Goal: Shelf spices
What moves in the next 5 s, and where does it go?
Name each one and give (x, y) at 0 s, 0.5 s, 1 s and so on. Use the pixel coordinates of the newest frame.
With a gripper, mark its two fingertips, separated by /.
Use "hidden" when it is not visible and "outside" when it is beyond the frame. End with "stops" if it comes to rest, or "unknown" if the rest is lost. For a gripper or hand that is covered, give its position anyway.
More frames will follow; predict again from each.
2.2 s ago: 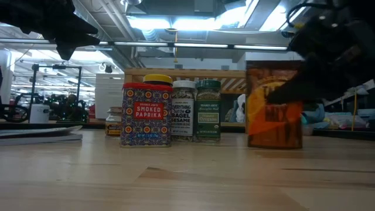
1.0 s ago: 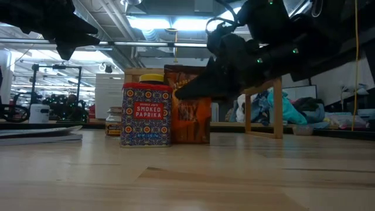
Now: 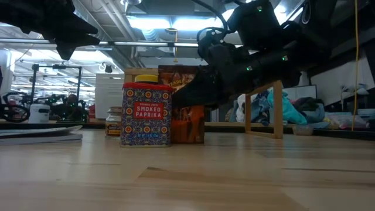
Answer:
orange taco seasoning packet: (181, 104) (180, 104) (180, 104) (180, 104) (180, 104) (170, 86) (156, 64) (143, 41) (139, 25) (149, 25) (159, 32)
smoked paprika tin: (146, 115) (146, 115) (146, 115) (146, 115) (146, 115) (144, 115) (141, 115) (138, 114) stops
tall yellow-lidded jar: (147, 107) (147, 107) (147, 107) (147, 107) (147, 107) hidden hidden hidden (130, 108) stops
robot's left gripper: (100, 43)/(98, 35) (100, 43)/(98, 35) (100, 43)/(98, 35) (100, 43)/(98, 35) (100, 43)/(98, 35) (100, 42)/(98, 35) (100, 43)/(98, 35) (100, 43)/(98, 35) (99, 47)/(96, 39) (97, 51)/(95, 44) (97, 51)/(95, 44)
robot's right gripper: (165, 97)/(167, 99) (166, 78)/(167, 80) (171, 85)/(172, 87) (171, 85)/(172, 88) (171, 86)/(172, 88) (171, 86)/(171, 87) (153, 54)/(153, 55) (136, 29)/(136, 29) (134, 8)/(134, 8) (148, 20)/(148, 20) (160, 19)/(160, 19)

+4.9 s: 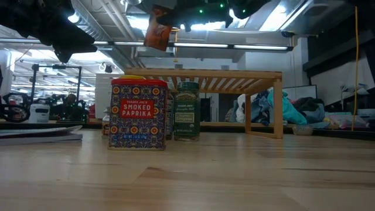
orange taco seasoning packet: (159, 28) (161, 47) (161, 56) stops
robot's left gripper: (97, 51)/(95, 44) (96, 54)/(93, 47) (87, 70)/(84, 65) (81, 77)/(78, 73) (81, 77)/(78, 73) (81, 77)/(78, 73) (81, 77)/(78, 73) (81, 77)/(78, 73) (81, 77)/(78, 73) (91, 64)/(89, 58) (91, 53)/(86, 41)
robot's right gripper: (159, 15)/(159, 15) (159, 35)/(159, 35) (159, 46)/(159, 46) (158, 48)/(159, 49) (157, 44)/(159, 46) (156, 36)/(159, 38) (157, 11)/(159, 16) outside outside outside outside

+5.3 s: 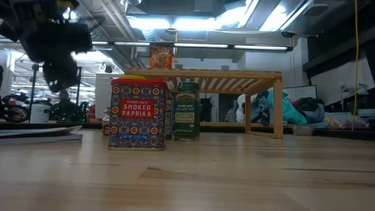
tall yellow-lidded jar: (130, 108) (130, 108) (130, 108) (130, 108) (134, 107) (135, 107) (136, 107) (138, 107) stops
robot's left gripper: (78, 84)/(74, 72) (70, 126)/(64, 114) (93, 140)/(87, 138) (101, 136)/(98, 134) (111, 128)/(107, 124) (116, 124)/(112, 120) (122, 123)/(119, 119) (130, 135)/(128, 132) (127, 138)/(126, 133) (126, 139)/(124, 136) (134, 131)/(133, 132)
robot's right gripper: outside outside outside outside outside outside outside (329, 9)/(330, 18) (328, 22)/(329, 33) (329, 25)/(331, 36) (329, 25)/(331, 36)

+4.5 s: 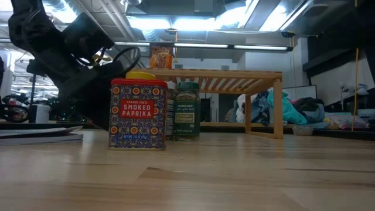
robot's left gripper: (126, 139)/(124, 136) (134, 131)/(133, 132) (131, 131)/(130, 132) (131, 130)/(130, 131) (126, 92)/(125, 90) (120, 69)/(119, 65) (119, 70)/(118, 66) (119, 69)/(118, 66) (119, 69)/(118, 66) (119, 70)/(118, 66) (111, 83)/(110, 80)
robot's right gripper: (329, 25)/(331, 36) (329, 25)/(331, 36) (329, 25)/(331, 37) (333, 37)/(336, 48) outside/(329, 4) outside/(345, 3) (355, 9)/(355, 9) (282, 38)/(282, 38) (265, 28)/(265, 29) (293, 39)/(293, 40) (295, 55)/(295, 55)

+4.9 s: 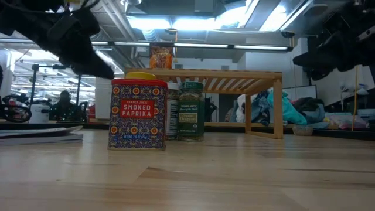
green oregano jar: (191, 111) (191, 111) (191, 111) (191, 111) (191, 111) (191, 111) (195, 111) (197, 111) (198, 111) (200, 111) (204, 111)
white-lidded bagel seasoning jar: (168, 111) (168, 111) (168, 111) (168, 111) (168, 111) (168, 111) (171, 111) (174, 111) (176, 111) (177, 111) (181, 111)
robot's left gripper: (114, 78)/(113, 74) (103, 97)/(101, 92) (102, 100)/(99, 96) (107, 111)/(104, 105) (120, 126)/(119, 124) (133, 128)/(133, 126) (144, 130)/(144, 128) (150, 133)/(150, 133) (154, 129)/(153, 127) (153, 129)/(152, 127) (155, 127)/(154, 124)
robot's right gripper: (296, 55)/(295, 55) (296, 55)/(296, 56) (296, 56)/(295, 56) (294, 56)/(294, 56) (294, 56)/(294, 56) (294, 56)/(294, 56) (295, 56)/(294, 56) (295, 56)/(294, 56) (295, 57)/(295, 57) (296, 64)/(296, 64) (297, 64)/(297, 64)

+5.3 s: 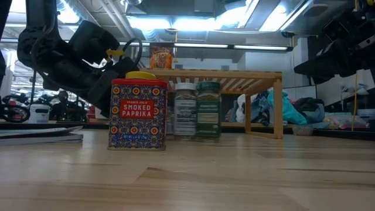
green oregano jar: (208, 111) (210, 111) (210, 111) (215, 112) (221, 112) stops
white-lidded bagel seasoning jar: (185, 111) (187, 111) (187, 111) (192, 112) (198, 112) (199, 112) (199, 112) (199, 112) (202, 113) stops
tall yellow-lidded jar: (139, 107) (139, 107) (139, 107) (142, 107) (147, 107) (148, 107) (149, 107) (152, 107) (156, 107) (160, 107) (161, 107)
small glass spice jar: (164, 123) (166, 123) (166, 123) (169, 123) (175, 123) (176, 124) (176, 124) (178, 124) (185, 124) stops
robot's left gripper: (155, 126)/(154, 124) (154, 128)/(153, 125) (155, 126)/(154, 123) (158, 123)/(159, 118) (168, 116)/(170, 110) (166, 120)/(167, 115) (167, 117)/(168, 113) (169, 123)/(169, 121) (176, 124)/(177, 124) (178, 122)/(179, 122) (165, 107)/(167, 108)

